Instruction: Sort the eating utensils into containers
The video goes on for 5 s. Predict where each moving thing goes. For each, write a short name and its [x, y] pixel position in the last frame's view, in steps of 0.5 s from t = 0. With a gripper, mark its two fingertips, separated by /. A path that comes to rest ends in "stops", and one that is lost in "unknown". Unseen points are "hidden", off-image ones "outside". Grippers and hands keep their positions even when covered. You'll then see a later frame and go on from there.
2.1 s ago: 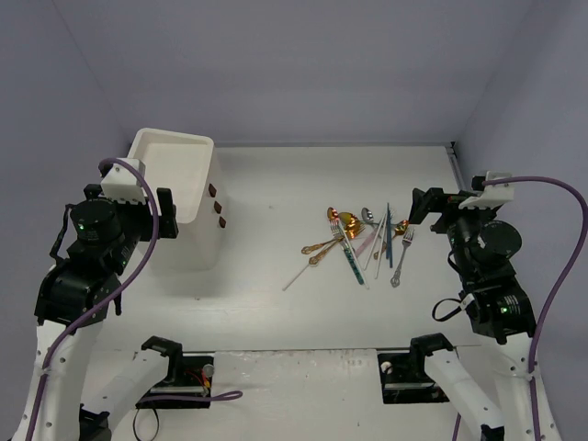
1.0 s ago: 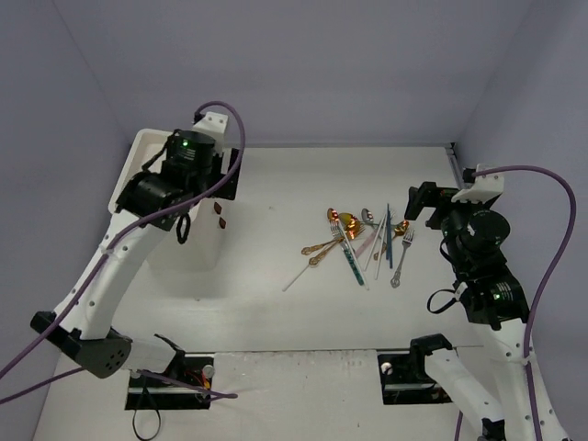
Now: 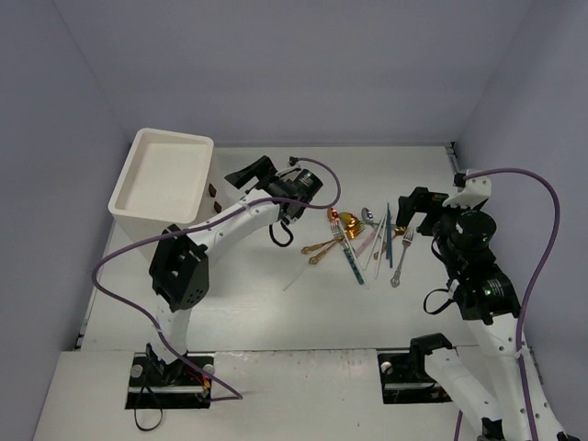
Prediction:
white drawer with brown handle: [176, 186] [176, 186] [176, 186] [176, 186] [176, 186] [204, 189] [226, 192] stops
robot's left gripper: [228, 178]/[243, 197] [211, 172]/[222, 190] [215, 182]/[222, 199] [213, 183]/[217, 194] [216, 187]/[216, 189] [244, 189]/[245, 191] [271, 192]/[271, 194] [279, 183]/[289, 202] [274, 173]/[306, 190] [224, 201]/[258, 210] [221, 215]/[253, 224]
robot's right gripper: [401, 197]/[442, 201] [400, 205]/[441, 209] [400, 208]/[440, 212] [399, 210]/[439, 214] [401, 209]/[441, 214] [401, 210]/[441, 215] [401, 211]/[441, 216] [401, 212]/[441, 217] [408, 218]/[446, 232] [406, 246]/[427, 257] [399, 256]/[411, 263]

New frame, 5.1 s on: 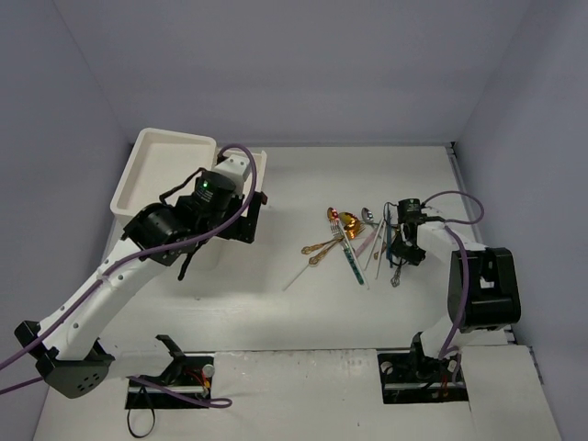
ornate silver fork: [402, 257] [399, 237] [346, 185] [271, 169] [236, 192] [234, 198] stops
robot's left gripper: [221, 215]/[253, 224] [220, 214]/[253, 223] [206, 199]/[241, 205] [186, 203]/[222, 208] [180, 211]/[216, 216] [187, 210]/[222, 216] [192, 208]/[226, 214] [192, 209]/[227, 214] [193, 209]/[227, 214] [194, 210]/[228, 215] [197, 210]/[231, 216]
robot's right gripper: [400, 256]/[411, 262] [406, 251]/[408, 252] [351, 159]/[354, 160] [253, 156]/[256, 157] [235, 168]/[249, 171] [315, 205]/[330, 204] [337, 252]/[349, 250] [340, 257]/[351, 255] [340, 256]/[349, 254] [334, 256]/[339, 255] [336, 259]/[340, 258]

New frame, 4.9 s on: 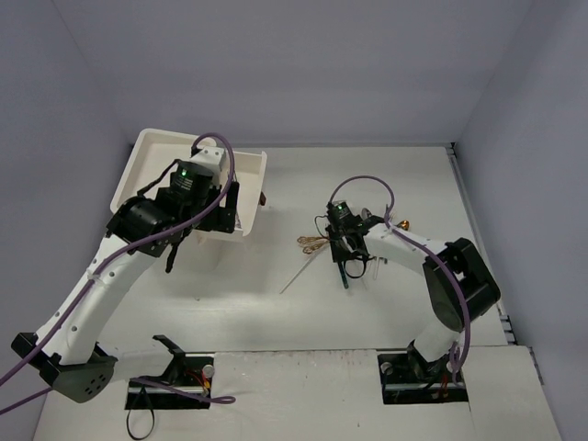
teal-handled fork: [339, 255] [341, 262] [339, 255] [333, 236] [310, 210] [271, 169] [235, 197] stops
ornate gold fork: [331, 238] [349, 236] [353, 228] [354, 222] stops
large ornate gold spoon: [332, 240] [350, 244] hidden hidden [344, 242] [339, 239] stops
white chopstick: [354, 255] [359, 258] [361, 258] [365, 258] [366, 258] [362, 259] [351, 261] stops
robot's left gripper: [196, 210]/[231, 216] [199, 209]/[233, 214] [200, 208]/[234, 214] [199, 208]/[233, 213] [198, 204]/[232, 209] [181, 200]/[217, 204] [169, 204]/[206, 208] [175, 204]/[212, 208] [180, 206]/[216, 211] [182, 209]/[217, 215] [182, 211]/[217, 216]
robot's right gripper: [336, 259]/[340, 258] [339, 266]/[343, 266] [336, 260]/[341, 260] [333, 242]/[338, 242] [313, 216]/[317, 216] [263, 158]/[267, 160] [229, 177]/[247, 180] [328, 191]/[345, 197] [370, 219]/[384, 226] [375, 219]/[387, 224] [382, 213]/[392, 219]

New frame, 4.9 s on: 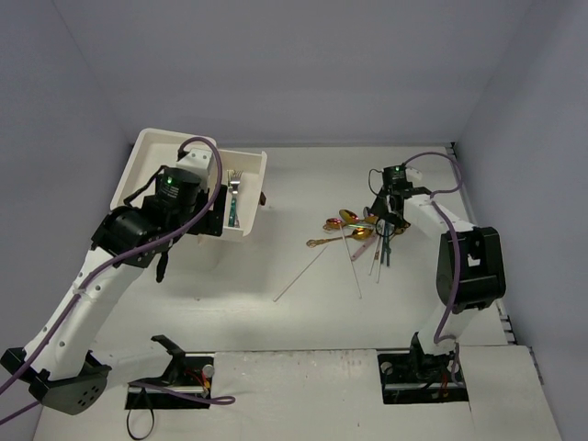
ornate gold fork: [354, 222] [354, 222] [354, 222] [354, 224] [365, 207] [327, 186] [295, 179] [270, 189] [249, 198] stops
robot's left gripper: [182, 211]/[217, 216] [182, 211]/[217, 217] [182, 211]/[217, 217] [182, 210]/[217, 217] [182, 210]/[217, 217] [181, 210]/[216, 216] [172, 210]/[209, 216] [167, 212]/[204, 217] [170, 213]/[207, 219] [179, 213]/[214, 220] [181, 215]/[216, 222]
robot's right gripper: [377, 214]/[389, 219] [379, 212]/[390, 217] [377, 211]/[385, 214] [377, 206]/[379, 207] [383, 186]/[386, 187] [385, 166]/[388, 166] [283, 126]/[285, 125] [240, 152]/[246, 150] [328, 148]/[345, 150] [410, 210]/[422, 216] [396, 205]/[408, 208]

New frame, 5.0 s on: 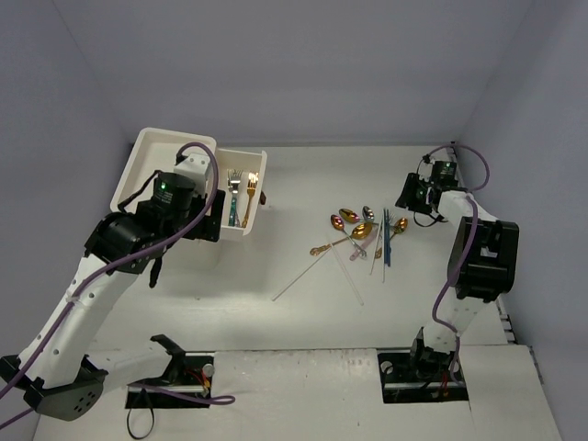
pink-handled fork: [372, 238] [371, 237] [380, 232] [397, 223] [412, 208] [326, 176] [266, 176] [238, 198] stops
copper spoon with silver handle: [348, 236] [348, 236] [346, 238] [343, 241] [338, 244] stops
blue chopstick: [386, 236] [386, 236] [383, 241] [377, 251] [374, 256] stops
blue chopstick: [389, 238] [389, 238] [390, 244] [394, 255] [396, 263] stops
robot's left gripper: [181, 215]/[216, 222] [183, 214]/[217, 222] [184, 214]/[218, 222] [184, 214]/[218, 222] [184, 213]/[218, 223] [182, 212]/[216, 222] [169, 212]/[205, 220] [165, 205]/[202, 211] [120, 160]/[159, 158] [110, 158]/[143, 156] [136, 161]/[145, 162]
robot's right gripper: [397, 205]/[409, 208] [389, 214]/[397, 216] [390, 212]/[392, 212] [413, 192]/[416, 192] [441, 179]/[444, 179] [356, 129]/[359, 128] [253, 125]/[255, 124] [241, 153]/[258, 148] [284, 172]/[303, 162] [279, 192]/[293, 178] [264, 201]/[276, 185]

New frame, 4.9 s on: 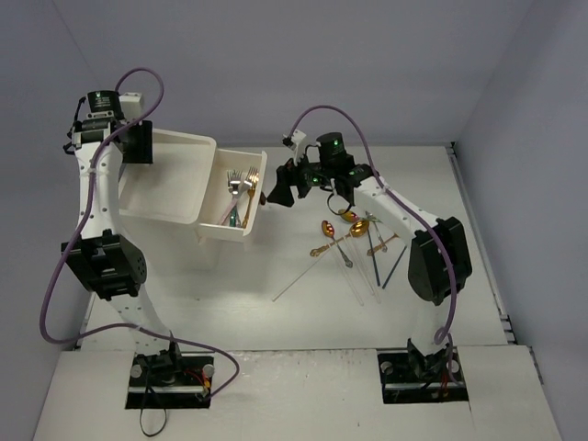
white drawer with brown handle: [227, 192] [222, 191] [215, 188] [217, 186] [221, 186] [221, 185] [221, 185] [223, 186] [224, 186] [227, 185] [229, 184]
ornate silver fork: [234, 198] [229, 196] [222, 192] [224, 192] [227, 191] [226, 190] [227, 190] [230, 191] [232, 191] [235, 190] [236, 188]
teal-handled fork: [233, 199] [229, 196] [222, 192] [224, 192] [227, 191] [226, 190] [227, 190] [229, 191] [231, 191] [235, 190] [236, 188]
ornate gold fork: [249, 199] [243, 196] [235, 192] [237, 192] [241, 191] [240, 190] [241, 190] [242, 191] [245, 191] [248, 190] [250, 188]
pink-handled fork: [238, 197] [231, 195] [224, 192] [225, 192] [229, 191] [228, 190] [229, 190] [231, 191] [233, 191] [235, 190] [237, 188]
robot's left gripper: [131, 162]/[149, 162] [138, 161]/[145, 161] [134, 156]/[140, 156] [138, 152]/[144, 153] [143, 152]/[148, 153] [141, 152]/[146, 153] [141, 152]/[146, 152] [142, 156]/[147, 156] stops
robot's right gripper: [268, 200]/[279, 185] [257, 200]/[268, 185] [243, 197]/[254, 181] [244, 205]/[253, 186] [250, 197]/[257, 177] [250, 192]/[256, 175] [260, 158]/[284, 144] [236, 175]/[267, 174] [248, 186]/[263, 186] [256, 183]/[262, 183] [259, 182]/[265, 181]

